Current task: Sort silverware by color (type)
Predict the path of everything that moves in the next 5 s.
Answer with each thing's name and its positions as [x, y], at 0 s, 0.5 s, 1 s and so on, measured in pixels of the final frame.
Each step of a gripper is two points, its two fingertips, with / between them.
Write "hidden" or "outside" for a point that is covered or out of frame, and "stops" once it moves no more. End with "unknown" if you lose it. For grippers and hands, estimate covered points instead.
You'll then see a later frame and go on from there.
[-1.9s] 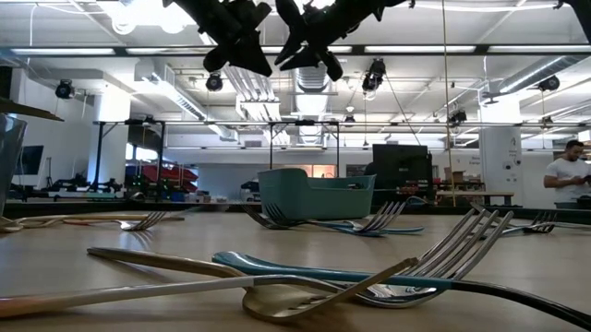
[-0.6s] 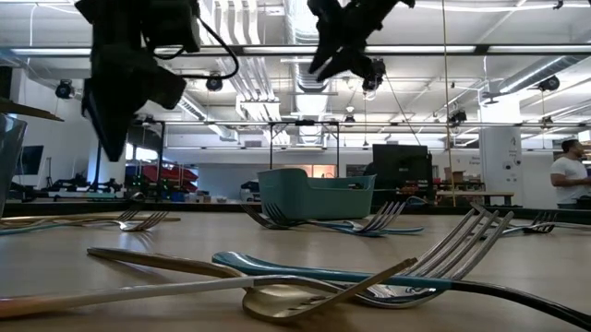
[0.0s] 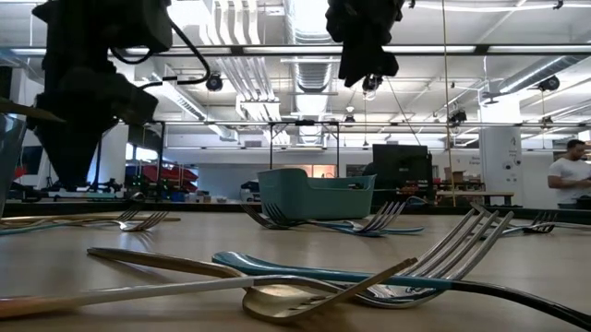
silver fork with teal handle: [65, 223] [65, 223] [67, 223] [70, 223] [128, 172] [187, 120] [222, 88] [250, 66] [259, 58] [265, 49] [270, 43]
robot's left gripper: [72, 187]/[79, 185] [90, 196]/[99, 194] [68, 224]/[75, 225] [68, 230]/[68, 230] [108, 186]/[108, 186] [200, 114]/[200, 114] [237, 78]/[237, 78] [254, 66]/[254, 66] [262, 55]/[262, 55] [273, 41]/[273, 41] [272, 41]/[272, 41]
robot's right gripper: [342, 79]/[347, 85] [343, 79]/[347, 85] [344, 80]/[347, 85] [344, 80]/[347, 85] [345, 80]/[348, 85] [312, 65]/[316, 70] [283, 37]/[286, 43] [274, 23]/[278, 31] [276, 25]/[283, 37] [274, 22]/[281, 32] [278, 28]/[279, 29]

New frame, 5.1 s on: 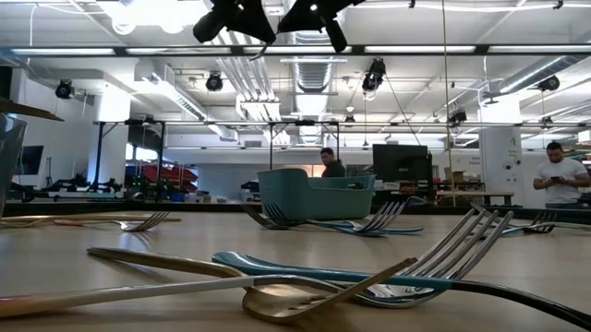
robot's left gripper: [273, 41]/[273, 41] [267, 44]/[267, 44] [255, 56]/[255, 56] [230, 74]/[230, 74] [226, 76]/[226, 76] [218, 79]/[218, 79] [206, 84]/[206, 84] [201, 83]/[201, 83] [183, 92]/[183, 92] [179, 99]/[179, 99] [180, 99]/[180, 99]
robot's right gripper: [279, 29]/[279, 29] [296, 45]/[296, 45] [335, 53]/[335, 53] outside outside outside outside outside outside [589, 195]/[572, 196] outside/[573, 222]

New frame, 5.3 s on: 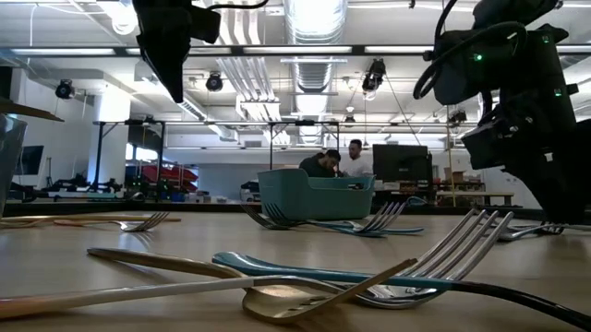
silver fork with orange handle: [549, 227] [539, 227] [525, 227] [521, 226] [517, 226] [516, 226] [514, 226] [511, 226] [510, 226] [508, 226] [452, 168]
robot's left gripper: [179, 101]/[179, 101] [169, 118]/[169, 118] stops
robot's right gripper: [584, 221]/[571, 221] [564, 224]/[554, 224] [543, 223]/[535, 221] [538, 223]/[530, 222] [528, 222]/[521, 221] [518, 220]/[512, 219] [520, 227]/[515, 226] [493, 214]/[490, 214] [504, 220]/[500, 220] [521, 239]/[518, 238] [459, 174]/[459, 174]

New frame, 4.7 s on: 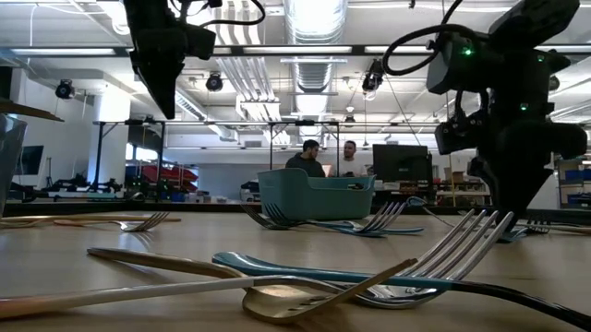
silver fork with orange handle: [507, 226] [415, 129] [336, 148] [335, 177] hidden hidden hidden hidden hidden hidden hidden
silver fork with teal handle: [523, 231] [523, 231] [523, 231] [523, 231] [523, 231] [523, 231] [523, 231] [523, 231] [524, 226] [526, 219] [515, 87]
robot's left gripper: [171, 117]/[171, 117] [175, 117]/[175, 117] [180, 119]/[180, 119] [177, 123]/[177, 123] [182, 124]/[182, 124] [185, 123]/[185, 123] [194, 122]/[194, 122] stops
robot's right gripper: [509, 231]/[509, 231] [395, 128]/[395, 128] [328, 151]/[328, 151] [329, 176]/[329, 177] [391, 140]/[391, 145] [477, 152]/[477, 157] [545, 173]/[534, 177] [529, 215]/[518, 217] [538, 247]/[528, 248] [531, 219]/[530, 219] outside

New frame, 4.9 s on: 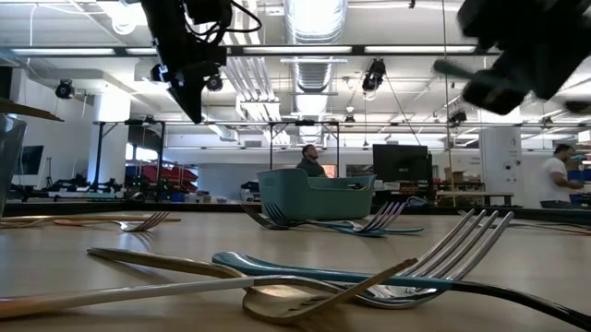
silver fork with orange handle: [529, 226] [529, 226] [529, 226] [529, 226] [529, 226] [529, 226] [529, 226] [521, 220] [482, 188] [414, 158] [327, 135]
robot's right gripper: [551, 93]/[550, 94] outside outside outside [543, 161]/[539, 159] [518, 195]/[522, 195] [526, 214]/[529, 212] [535, 237]/[535, 234] [518, 222]/[518, 222] [360, 127]/[360, 127] [316, 142]/[316, 142]

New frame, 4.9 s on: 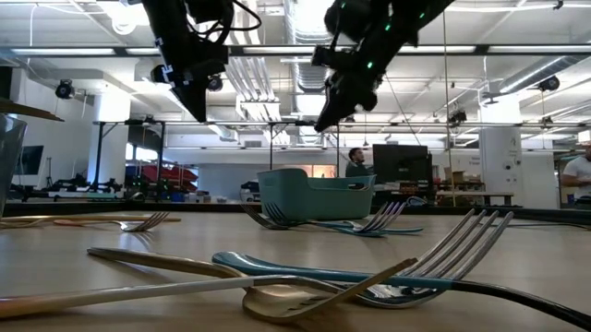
silver fork with teal handle: [560, 224] [560, 224] [560, 224] [560, 224] [560, 224] [560, 224] [560, 224] [560, 224] [523, 159] hidden hidden
robot's left gripper: [202, 121]/[202, 121] [195, 123]/[195, 123] [195, 123]/[195, 123] [195, 123]/[195, 123] [196, 123]/[196, 123] [201, 121]/[201, 121] [204, 120]/[204, 120] [203, 120]/[203, 120] [194, 132]/[194, 132] [179, 141]/[179, 141] [180, 141]/[180, 141]
robot's right gripper: [317, 131]/[317, 131] [317, 161]/[316, 160] [392, 150]/[393, 150] [476, 164]/[475, 165] [570, 197]/[562, 196] [558, 223]/[552, 221] [553, 227]/[547, 225] [543, 232]/[543, 232] [499, 162]/[499, 162] outside outside

